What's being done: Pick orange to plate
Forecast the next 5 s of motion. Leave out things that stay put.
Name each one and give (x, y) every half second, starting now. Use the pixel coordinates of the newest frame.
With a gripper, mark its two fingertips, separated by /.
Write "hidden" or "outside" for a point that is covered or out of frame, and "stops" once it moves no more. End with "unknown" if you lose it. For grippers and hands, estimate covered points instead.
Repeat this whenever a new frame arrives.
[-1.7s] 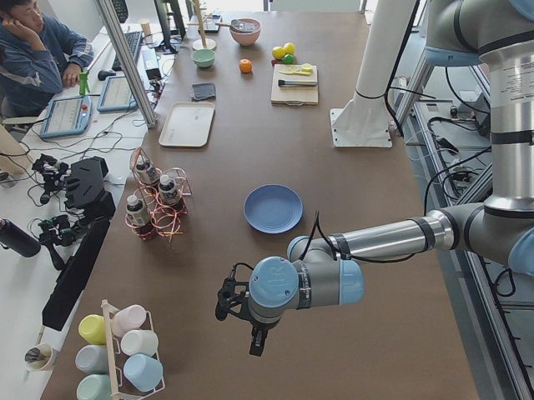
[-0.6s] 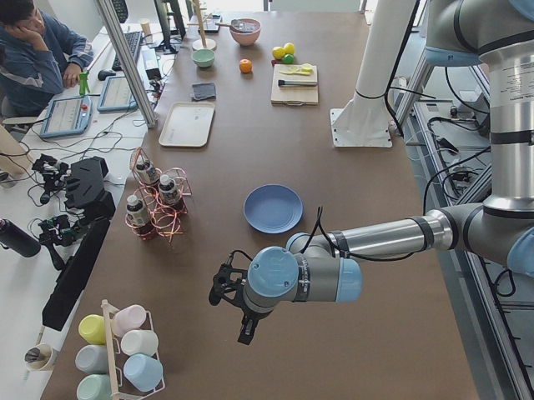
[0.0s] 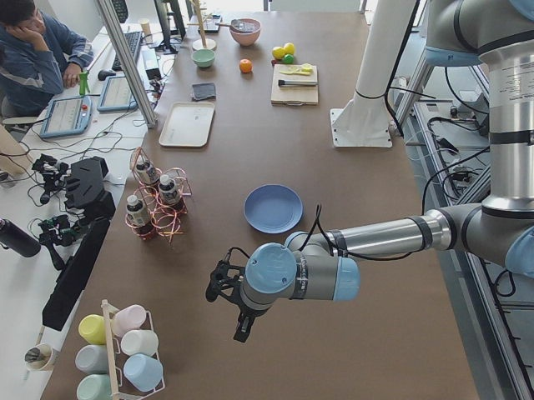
blue plate: (273, 208) (273, 208) (273, 208) (273, 208) (273, 208) (273, 208) (274, 208) (270, 196) (265, 180) (256, 156) (248, 131)
robot's left gripper: (236, 329)/(249, 295) (214, 316)/(231, 285) (220, 288)/(235, 258) (240, 269)/(249, 244) (259, 248)/(263, 226) (261, 241)/(264, 221) (261, 235)/(263, 225) (263, 233)/(265, 225) (264, 218)/(264, 217) (249, 180)/(249, 179) (246, 148)/(246, 147)
robot's right gripper: (272, 1)/outside (270, 1)/outside (265, 4)/outside (260, 21)/(260, 14) (260, 28)/(260, 21) stops

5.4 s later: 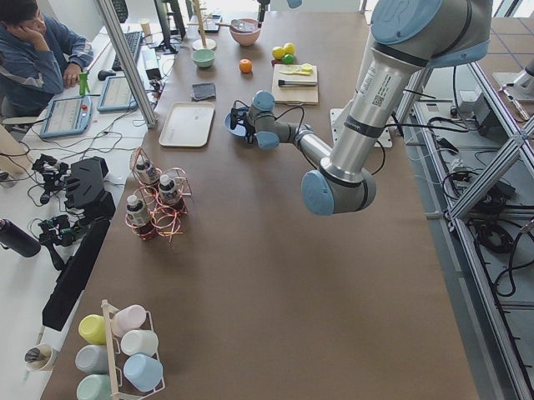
robot's left gripper: (247, 140)/(247, 139) (251, 139)/(251, 135) (245, 159)/(246, 142) (230, 215)/(236, 195) (220, 271)/(235, 246) (229, 289)/(245, 262) (236, 297)/(252, 271) (237, 304)/(255, 278) stops
robot's right gripper: (260, 28)/(260, 21) (259, 28)/(259, 21) (253, 31)/(253, 25) (247, 42)/(247, 35) (247, 49)/(247, 41) (246, 57)/(246, 49) (245, 63)/(245, 55) (246, 68)/(246, 58) (244, 71)/(244, 61) stops

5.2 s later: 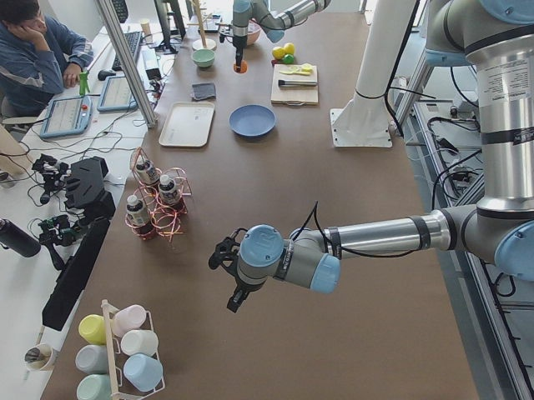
orange: (240, 67) (243, 88) (249, 106) (252, 116) (254, 120) stops
robot's right gripper: (240, 72)/(241, 65) (241, 96)/(245, 88) (247, 118)/(253, 109) (252, 123)/(257, 114) (248, 121)/(254, 109) (235, 100)/(240, 89) (236, 57)/(239, 48) (250, 20)/(248, 12) (266, 7)/outside (270, 8)/(271, 0) (270, 9)/(272, 2)

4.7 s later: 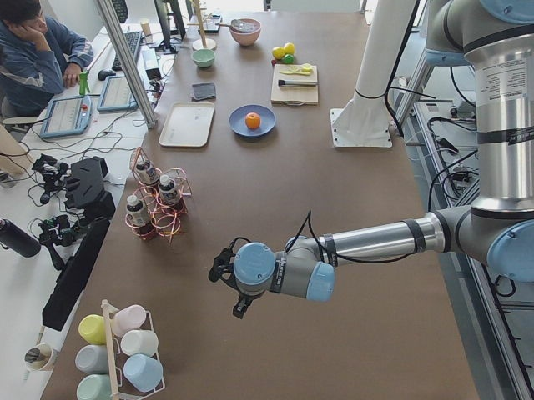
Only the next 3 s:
robot's left gripper: (243, 308)/(258, 281) (244, 307)/(257, 279) (241, 303)/(253, 274) (243, 308)/(254, 278) (247, 318)/(257, 286) stops

